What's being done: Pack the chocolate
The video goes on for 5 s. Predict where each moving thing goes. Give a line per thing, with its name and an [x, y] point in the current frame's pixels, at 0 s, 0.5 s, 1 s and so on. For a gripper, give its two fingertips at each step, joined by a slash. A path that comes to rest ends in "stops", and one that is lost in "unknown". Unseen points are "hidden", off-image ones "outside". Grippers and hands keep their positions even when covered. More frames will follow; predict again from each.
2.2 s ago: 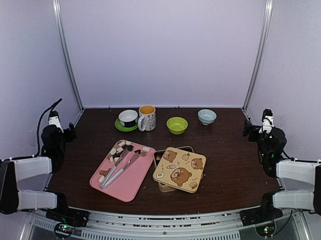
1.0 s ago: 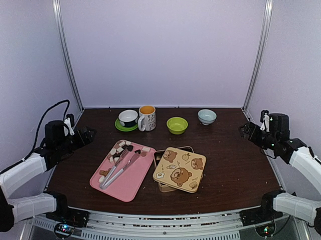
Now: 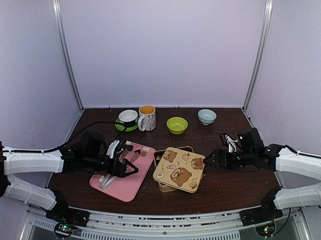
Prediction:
bear-print tin lid: [180, 169] [180, 169] [179, 169] [179, 169] [178, 170] [179, 169] [180, 167] [183, 166] [186, 149] [207, 132] [227, 134]
robot's left gripper: [127, 168]/[138, 171] [136, 178]/[144, 180] [149, 176]/[154, 177] [154, 176]/[157, 177] [155, 177]/[158, 177] [156, 177]/[158, 177] [156, 175]/[157, 176] [156, 172]/[159, 172] [145, 160]/[150, 161] [132, 147]/[139, 150] [127, 147]/[134, 150]
robot's right gripper: [203, 162]/[216, 165] [199, 169]/[209, 172] [198, 167]/[205, 170] [196, 164]/[201, 167] [196, 165]/[200, 168] [196, 162]/[198, 164] [195, 158]/[197, 160] [197, 157]/[197, 158] [199, 138]/[199, 138] [215, 122]/[216, 122] [230, 127]/[231, 127]

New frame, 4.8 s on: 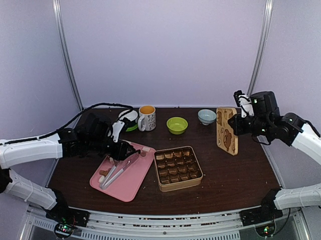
bear-print tin lid: [227, 131] [228, 141] [221, 146] [216, 148] [210, 151] [208, 154] [209, 155] [209, 155] [210, 155] [210, 155] [212, 155]
robot's left gripper: [128, 148]/[135, 151] [126, 147]/[133, 150] [124, 148]/[131, 151] [123, 150]/[130, 153] [122, 151]/[129, 155] [121, 152]/[129, 156] [121, 152]/[128, 155] [122, 153]/[129, 157] stops
robot's right gripper: [229, 122]/[231, 122] [222, 136]/[223, 135] [210, 144]/[213, 142] [203, 147]/[207, 145] [195, 147]/[201, 144] [190, 148]/[199, 144] [189, 148]/[198, 144] [189, 151]/[196, 148] [188, 151]/[194, 149] [189, 152]/[192, 151] [193, 150]/[193, 150]

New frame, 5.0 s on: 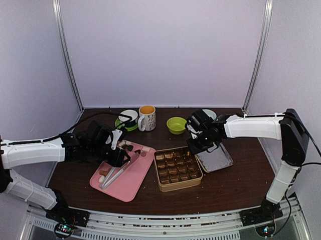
robot's left gripper: [122, 155]/[130, 159] [123, 158]/[130, 161] [122, 158]/[131, 162] [118, 160]/[130, 165] [118, 166]/[129, 172] [110, 167]/[124, 174] [107, 169]/[123, 177] [108, 169]/[124, 177] [109, 170]/[124, 177] [112, 169]/[122, 174] [112, 168]/[124, 174]
robot's right gripper: [193, 149]/[193, 149] [197, 147]/[197, 147] [196, 146]/[199, 145] [198, 134]/[202, 133] [212, 129]/[216, 128] [224, 125]/[235, 125] [232, 121]/[251, 122] [241, 129]/[259, 129] [243, 126]/[260, 127] stops

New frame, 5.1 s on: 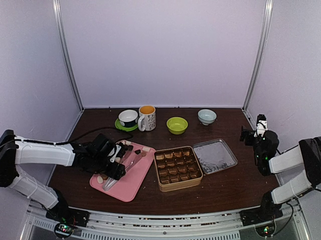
metal tongs: [121, 170] [123, 171] [125, 171] [127, 172] [128, 172] [128, 172] [128, 172] [125, 169] [121, 163] [119, 161] [119, 181]
robot's left gripper: [113, 167]/[125, 173] [112, 170]/[125, 176] [118, 174]/[129, 179] [120, 173]/[132, 178] [118, 169]/[134, 174] [118, 172]/[132, 177] [121, 172]/[134, 176] [122, 173]/[132, 177] [117, 163]/[128, 166] [113, 160]/[124, 163] [111, 161]/[124, 166]

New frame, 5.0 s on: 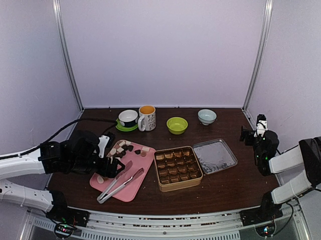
metal tongs: [119, 182] [119, 182] [119, 182] [119, 182] [117, 177] [113, 170] [108, 167] [104, 172] [104, 178] stops
robot's left gripper: [110, 162]/[124, 167] [109, 175]/[125, 185] [114, 183]/[126, 192] [116, 183]/[127, 190] [114, 182]/[124, 188] [113, 167]/[122, 172] [103, 166]/[111, 169] [100, 174]/[108, 178] [100, 180]/[109, 184] [99, 181]/[108, 185] [100, 180]/[107, 183]

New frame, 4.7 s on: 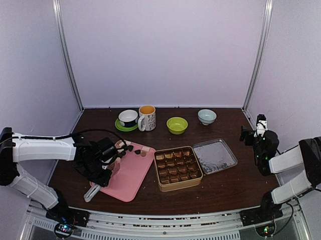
metal tongs: [103, 179] [104, 175] [114, 169] [129, 165] [139, 165] [141, 165] [142, 165] [142, 165] [141, 165] [131, 168] [127, 174]
brown chocolate piece: [112, 166] [113, 162] [127, 153] [143, 149] [152, 150] [154, 151] [155, 151] [158, 155] [160, 157] stops
robot's left gripper: [100, 182]/[107, 185] [102, 176]/[109, 179] [114, 170]/[120, 172] [130, 166]/[135, 168] [139, 166]/[144, 169] [142, 165]/[147, 167] [142, 166]/[147, 168] [142, 167]/[148, 170] [141, 166]/[147, 169] [127, 168]/[134, 170] [124, 175]/[132, 178]

